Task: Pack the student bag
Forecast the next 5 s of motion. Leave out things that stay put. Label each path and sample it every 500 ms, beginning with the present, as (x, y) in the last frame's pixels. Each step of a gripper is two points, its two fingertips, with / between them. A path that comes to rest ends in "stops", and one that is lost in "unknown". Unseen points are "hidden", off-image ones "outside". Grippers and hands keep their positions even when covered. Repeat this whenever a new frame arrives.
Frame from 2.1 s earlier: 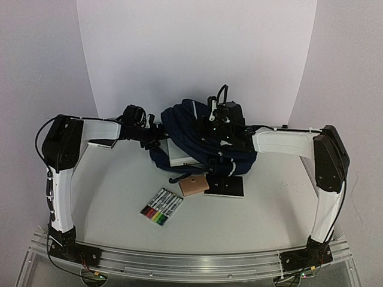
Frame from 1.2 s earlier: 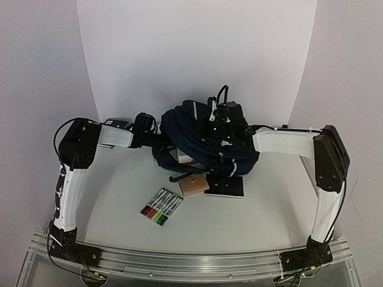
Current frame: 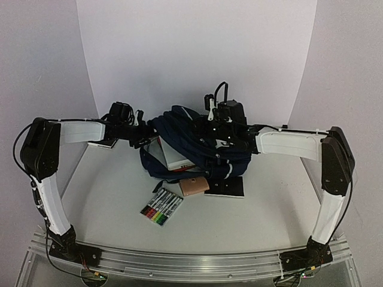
thick black book with barcode: (109, 133) (109, 133) (109, 133) (109, 133) (108, 133) (108, 133) (108, 133) (107, 134) (112, 145) (121, 160) (129, 174)
left gripper: (159, 133)/(150, 143) (143, 140)/(128, 146) (126, 144)/(117, 141) (120, 145)/(114, 140) (118, 146)/(112, 141) (117, 146)/(110, 142) (115, 145)/(110, 140) (113, 141)/(109, 138) (121, 145)/(111, 142) (134, 154)/(113, 150) (147, 164)/(115, 158)
right gripper: (190, 124)/(192, 129) (193, 122)/(197, 131) (203, 121)/(209, 133) (207, 121)/(214, 133) (208, 119)/(216, 132) (209, 118)/(217, 131) (209, 120)/(217, 132) (209, 121)/(217, 133) (201, 129)/(207, 143) (189, 141)/(194, 156) (177, 153)/(181, 169)

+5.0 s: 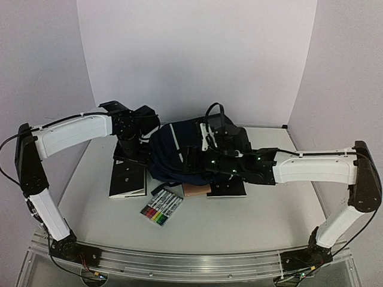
thick black book with barcode: (129, 174) (129, 174) (129, 174) (129, 174) (129, 173) (129, 172) (128, 170) (125, 166) (116, 158) (107, 152) (108, 156)
left gripper: (147, 164)/(115, 158) (120, 157)/(103, 169) (117, 162)/(106, 178) (119, 168)/(110, 184) (118, 166)/(110, 182) (117, 165)/(110, 181) (117, 166)/(113, 178) (114, 164)/(112, 171) (105, 156)/(104, 160) (97, 149)/(95, 153) (98, 153)/(96, 156)
right gripper: (177, 153)/(181, 169) (147, 167)/(149, 179) (139, 175)/(143, 189) (138, 174)/(141, 187) (137, 178)/(141, 187) (137, 181)/(140, 186) (139, 179)/(141, 184) (138, 173)/(140, 179) (144, 157)/(147, 166) (159, 144)/(163, 157) (161, 152)/(167, 163)

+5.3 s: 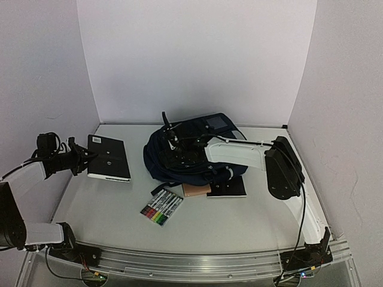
thick black book with barcode: (108, 158) (121, 158) (140, 156) (164, 150) (178, 147) hidden hidden hidden hidden hidden hidden
left gripper: (98, 155)/(96, 158) (112, 153)/(110, 156) (131, 149)/(129, 153) (153, 144)/(152, 147) (165, 142)/(163, 146) (160, 145)/(154, 151) (155, 149)/(145, 157) (150, 152)/(137, 162) (149, 149)/(140, 156) (148, 145)/(144, 151) (165, 153)/(162, 157)
right gripper: (162, 157)/(169, 166) (175, 142)/(179, 148) (182, 133)/(185, 136) (185, 128)/(188, 132) (188, 125)/(190, 130) (191, 124)/(194, 131) (194, 123)/(199, 132) (198, 123)/(203, 133) (211, 132)/(216, 140) (225, 141)/(228, 147) (229, 141)/(232, 145)

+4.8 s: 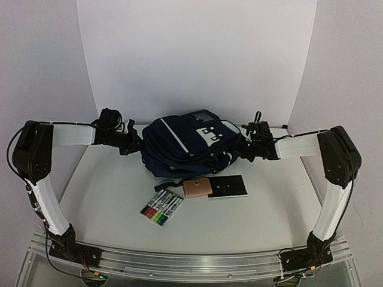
navy blue backpack: (191, 145) (197, 152) (196, 154) (195, 154) (199, 153) (204, 153) (204, 153) (201, 153) stops
tan leather wallet: (197, 188) (197, 188) (197, 188) (197, 188) (208, 187) (223, 185) (232, 184) stops
thin black notebook: (227, 187) (227, 187) (227, 187) (227, 187) (235, 183) (247, 178) (254, 173) stops
left gripper: (148, 143)/(145, 148) (185, 163)/(182, 168) (195, 159)/(191, 165) (169, 143)/(162, 153) (172, 144)/(165, 154) (195, 154)/(191, 161) (198, 160)/(193, 166) (161, 155)/(153, 167) (159, 157)/(154, 166) (164, 160)/(160, 165) (166, 159)/(164, 163)
right gripper: (232, 146)/(235, 151) (226, 135)/(228, 139) (225, 127)/(228, 131) (231, 145)/(238, 156) (236, 150)/(243, 161) (240, 144)/(244, 151) (237, 134)/(242, 140) (229, 123)/(244, 135) (208, 142)/(221, 153) (184, 165)/(193, 176) (177, 175)/(181, 181)

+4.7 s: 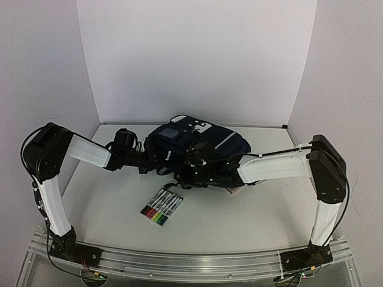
navy blue backpack: (200, 152) (201, 152) (201, 152) (200, 152) (187, 151) (176, 150) (171, 150) (171, 150) (170, 150) (170, 149) (174, 149)
tan leather wallet: (232, 183) (233, 183) (233, 183) (233, 183) (225, 187) (219, 189) stops
left gripper: (166, 161)/(163, 164) (167, 158)/(165, 161) (167, 158)/(165, 161) (164, 156)/(162, 159) (147, 151)/(145, 154) (134, 145)/(132, 149) (148, 152)/(142, 158) (174, 169)/(163, 178) (171, 169)/(160, 177) (165, 168)/(154, 176) (155, 159)/(142, 169)
right gripper: (174, 176)/(181, 186) (179, 174)/(181, 178) (177, 173)/(179, 177) (182, 177)/(185, 181) (195, 181)/(197, 185) (195, 179)/(198, 182) (192, 176)/(194, 180) (191, 177)/(193, 181) (194, 175)/(196, 179) (207, 168)/(209, 172) (219, 159)/(221, 162)

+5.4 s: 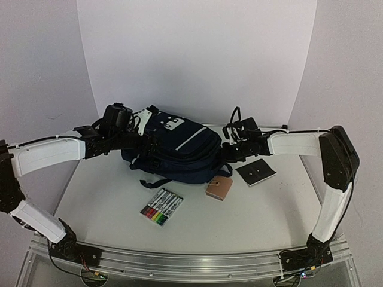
navy blue backpack: (173, 148) (172, 148) (171, 153) (171, 158) (172, 160) (178, 157) (180, 158) (173, 162) (170, 162) (171, 162) (172, 160)
pack of colored markers: (162, 207) (162, 207) (161, 208) (161, 209) (160, 209) (160, 209) (159, 210) (155, 214) stops
left gripper: (162, 143)/(152, 155) (200, 142)/(193, 151) (190, 145)/(184, 152) (180, 148)/(176, 153) (174, 147)/(171, 150) (177, 139)/(174, 142) (174, 140)/(169, 144) (171, 151)/(161, 159) (189, 155)/(172, 166) (192, 179)/(177, 187) (181, 182)/(175, 185)
right gripper: (217, 156)/(218, 159) (218, 158)/(220, 161) (219, 154)/(221, 157) (221, 151)/(222, 154) (223, 149)/(224, 152) (229, 151)/(230, 154) (226, 158)/(227, 161) (209, 174)/(211, 177) (200, 178)/(202, 182) (204, 175)/(205, 179) (213, 168)/(214, 171)

